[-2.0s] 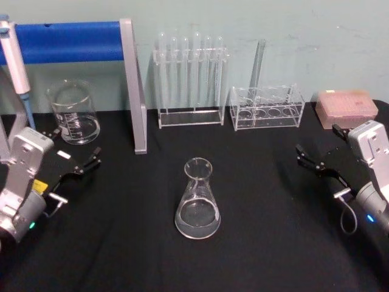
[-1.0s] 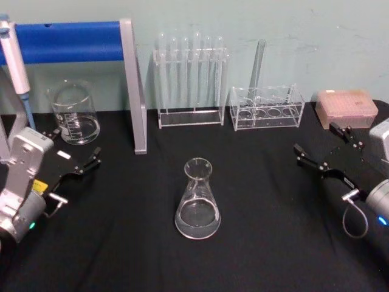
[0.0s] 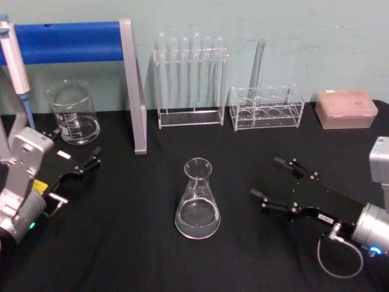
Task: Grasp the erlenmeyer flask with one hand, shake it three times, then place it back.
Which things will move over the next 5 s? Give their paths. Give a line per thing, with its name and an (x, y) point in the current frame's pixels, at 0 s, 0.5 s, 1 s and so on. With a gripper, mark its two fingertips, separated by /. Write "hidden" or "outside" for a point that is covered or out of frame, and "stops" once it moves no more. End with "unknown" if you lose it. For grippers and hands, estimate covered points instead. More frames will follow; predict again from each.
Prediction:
glass erlenmeyer flask: (198, 201) (198, 201) (198, 201) (198, 201) (198, 201) (198, 201) (198, 201) (198, 201) (198, 201) (195, 191) (217, 137)
robot's right gripper: (256, 193)/(278, 163) (227, 202)/(246, 172) (205, 199)/(223, 169) (192, 194)/(209, 163) (188, 194)/(205, 163) (188, 194)/(205, 163) (189, 193)/(205, 163) (192, 186)/(201, 169) (193, 184)/(200, 170) (191, 173)/(200, 160) (213, 117)/(228, 108)

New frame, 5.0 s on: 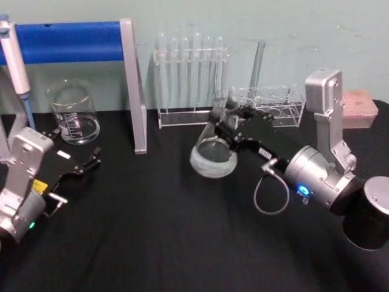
glass erlenmeyer flask: (217, 137) (239, 129) (244, 123) (182, 144) (257, 127) (259, 128) (234, 136) (219, 140) (274, 131) (288, 131) (246, 136)
robot's right gripper: (213, 117)/(228, 108) (259, 99)/(276, 94) (242, 101)/(259, 95) (175, 124)/(191, 114) (251, 106)/(269, 99) (298, 103)/(316, 99) (216, 116)/(232, 108) (198, 122)/(214, 113) (288, 107)/(306, 102) (279, 108)/(297, 102) (190, 125)/(205, 115)

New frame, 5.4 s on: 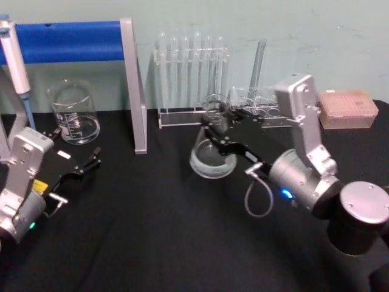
glass erlenmeyer flask: (213, 139) (237, 136) (260, 133) (245, 141) (220, 150) (205, 162) (204, 176) (199, 183) (200, 189) (202, 189) (199, 190)
robot's right gripper: (213, 118)/(229, 109) (301, 108)/(320, 103) (276, 110)/(294, 104) (198, 126)/(212, 116) (196, 130)/(210, 120) (198, 143)/(211, 131) (197, 158)/(209, 146) (193, 166)/(203, 153) (195, 171)/(205, 158) (197, 171)/(207, 158) (194, 172)/(203, 159)

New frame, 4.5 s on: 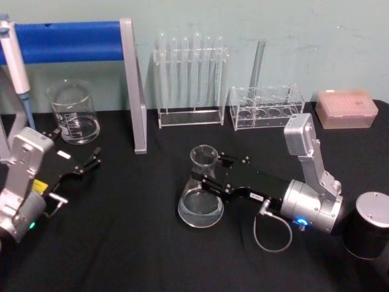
robot's right gripper: (197, 171)/(207, 158) (194, 172)/(203, 159) (191, 175)/(200, 162) (191, 177)/(200, 164) (191, 177)/(200, 164) (191, 177)/(200, 164) (188, 184)/(204, 161) (186, 186)/(206, 158) (187, 188)/(206, 159) (192, 194)/(211, 164) (210, 194)/(230, 165)

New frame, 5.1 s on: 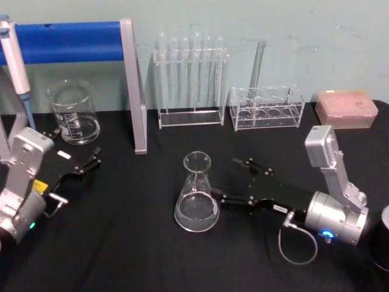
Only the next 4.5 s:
robot's right gripper: (214, 192)/(235, 164) (244, 161)/(271, 142) (262, 133)/(296, 125) (254, 147)/(286, 138) (252, 154)/(284, 145) stops

